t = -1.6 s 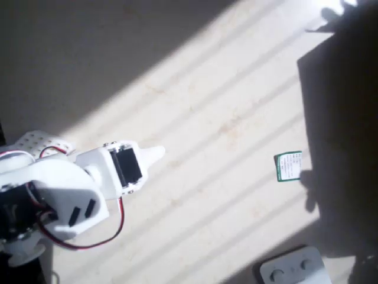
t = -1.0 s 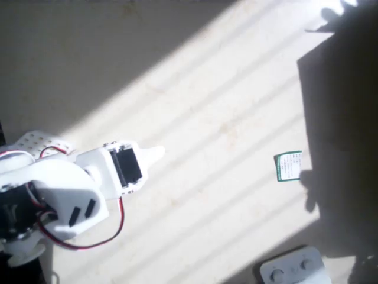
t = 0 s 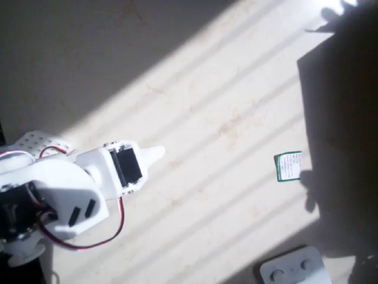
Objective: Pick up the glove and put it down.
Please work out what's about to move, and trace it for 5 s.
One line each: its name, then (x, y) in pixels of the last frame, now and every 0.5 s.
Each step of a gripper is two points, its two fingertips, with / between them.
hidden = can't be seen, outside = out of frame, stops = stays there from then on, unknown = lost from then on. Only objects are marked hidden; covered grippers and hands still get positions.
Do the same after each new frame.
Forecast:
gripper: (159, 152)/(160, 152) (161, 152)/(161, 152) (174, 155)/(175, 155) (253, 97)/(253, 97) outside outside outside outside outside outside outside

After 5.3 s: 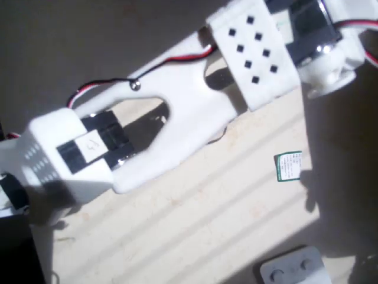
beige knit glove: hidden (352, 145) (327, 192) stops
gripper: (335, 33)/(340, 29) (341, 165)/(346, 164) (308, 204)/(313, 204) (302, 203)/(306, 203) (288, 201)/(314, 200) (317, 207)/(364, 207) (310, 103)/(355, 83) (279, 106)/(315, 91) (282, 106)/(298, 99) (289, 104)/(289, 104) (291, 106)/(291, 106)

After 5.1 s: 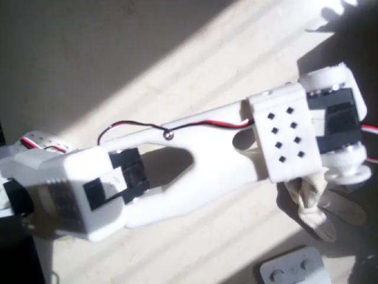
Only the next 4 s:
gripper: (302, 104)/(302, 104) (354, 100)/(354, 100) (252, 130)/(252, 130) (198, 141)/(198, 141) (189, 141)/(189, 141) (173, 143)/(173, 143) (163, 145)/(163, 145) stops

